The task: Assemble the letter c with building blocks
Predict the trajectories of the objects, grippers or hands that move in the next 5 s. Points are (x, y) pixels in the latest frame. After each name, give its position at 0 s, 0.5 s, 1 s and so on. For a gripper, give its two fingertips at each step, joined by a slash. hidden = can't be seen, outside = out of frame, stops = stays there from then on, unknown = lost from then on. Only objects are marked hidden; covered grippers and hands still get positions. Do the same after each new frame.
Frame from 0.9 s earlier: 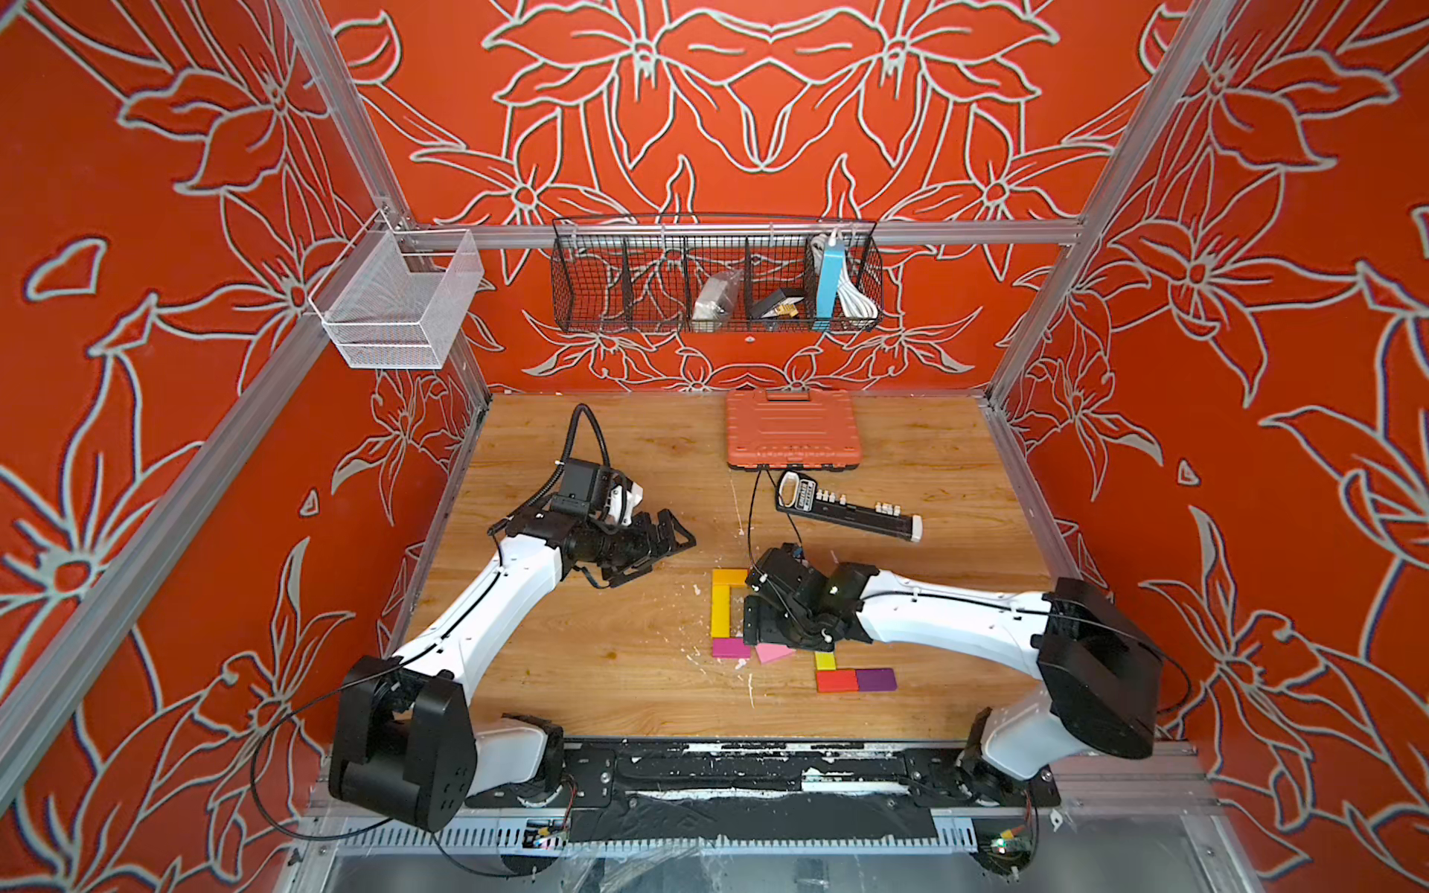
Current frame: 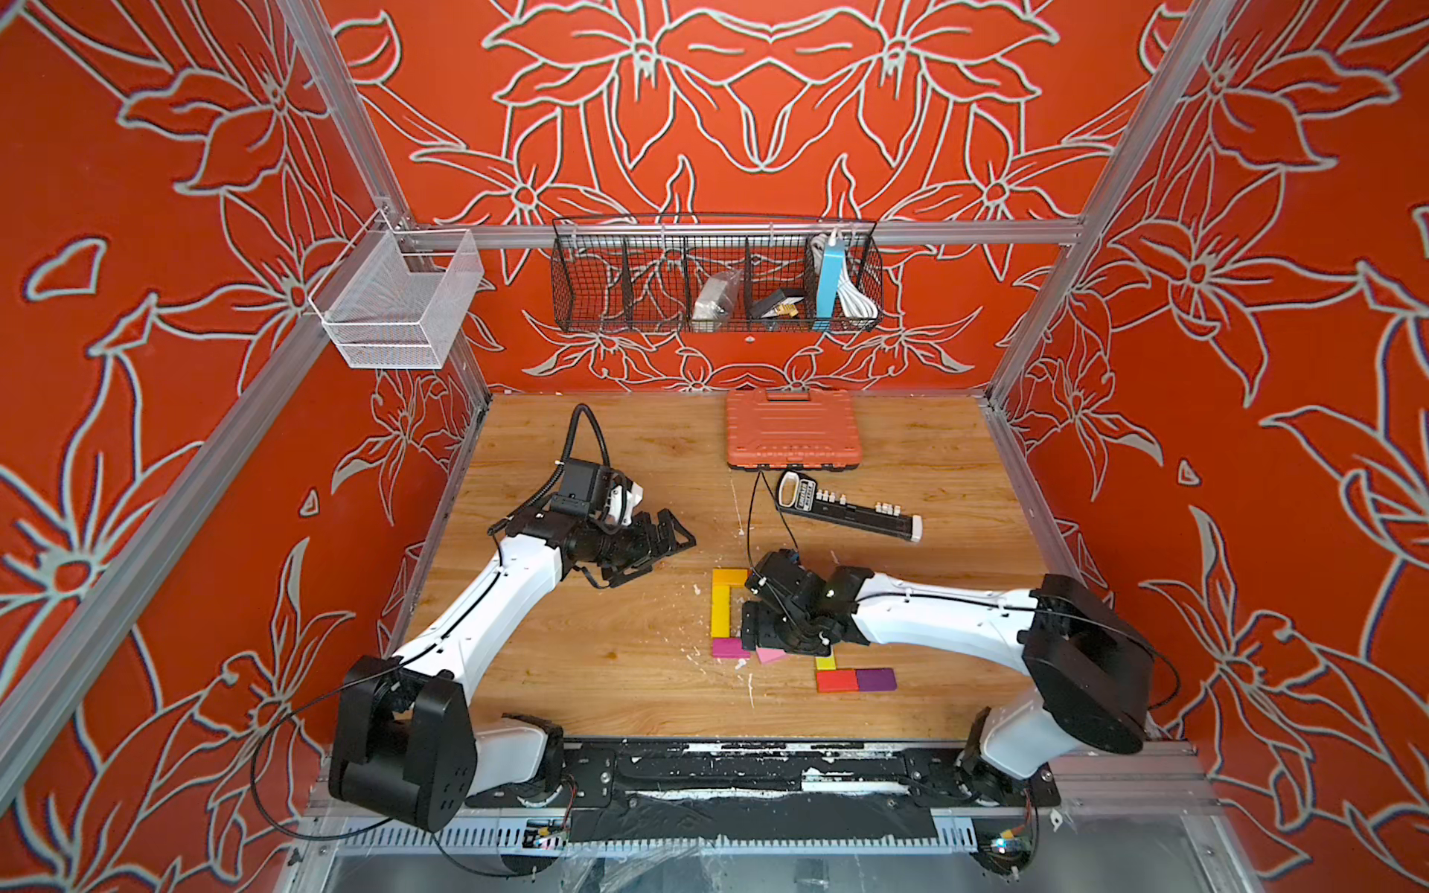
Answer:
robot's right gripper: (742, 635)/(793, 640) (741, 639)/(790, 645) (739, 645)/(789, 649) (721, 673)/(771, 670) (714, 672)/(764, 669) (710, 672)/(760, 668) (708, 669)/(758, 665) (729, 630)/(779, 633) (749, 637)/(800, 640) (743, 643)/(793, 646) (737, 647)/(786, 650)

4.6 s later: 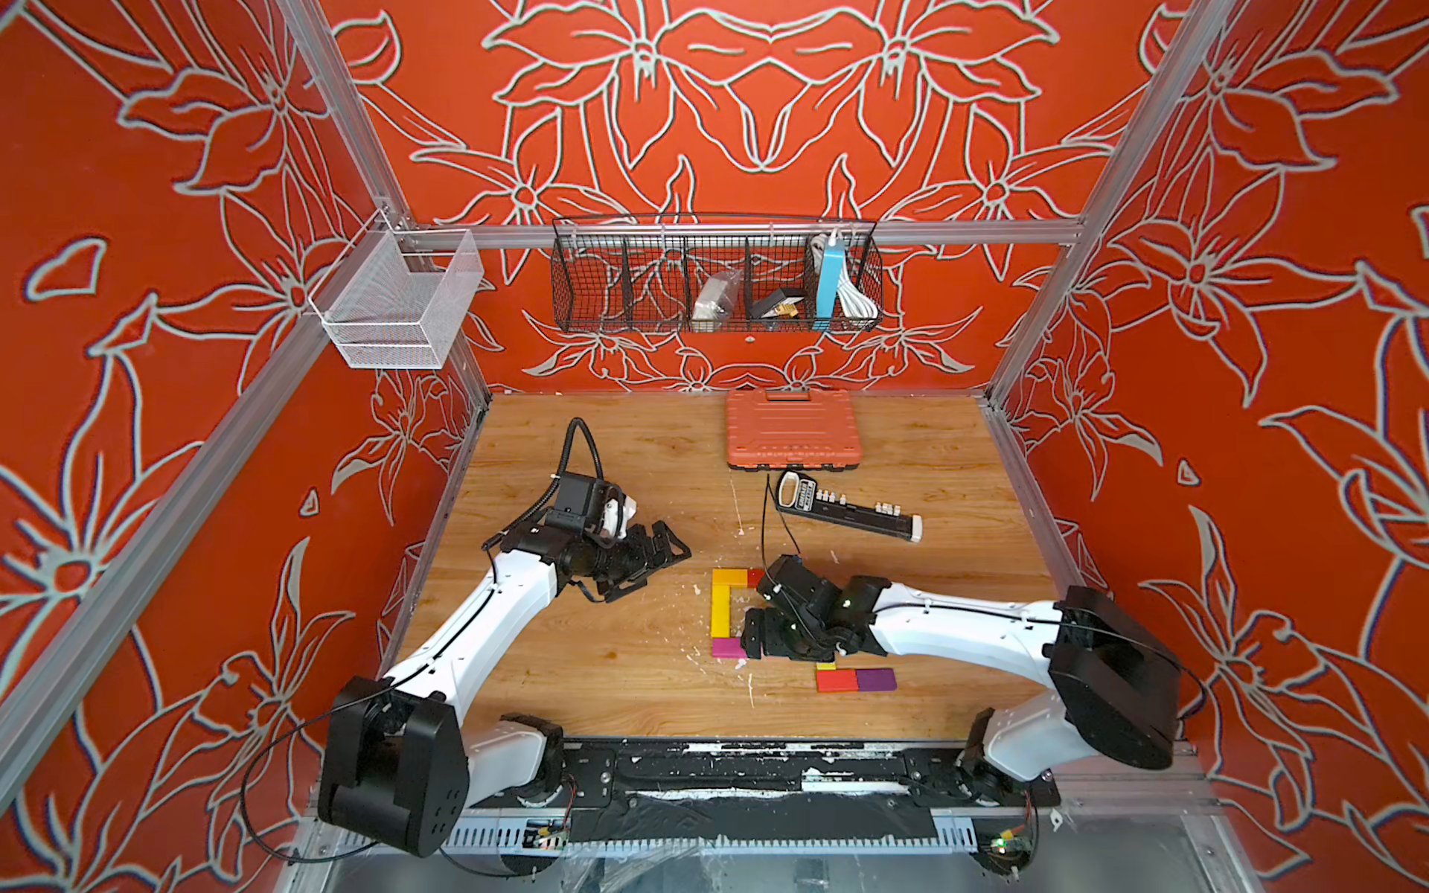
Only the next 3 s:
robot's left gripper: (648, 580)/(689, 554) (648, 579)/(689, 553) (648, 579)/(689, 553) (594, 528)/(644, 510) (527, 547)/(583, 531) (545, 539)/(598, 532) (555, 535)/(607, 531)
robot's right gripper: (742, 643)/(792, 646) (737, 648)/(786, 651) (737, 647)/(788, 650) (874, 515)/(928, 538) (965, 525)/(1028, 544) (930, 520)/(987, 527) (920, 517)/(977, 521)

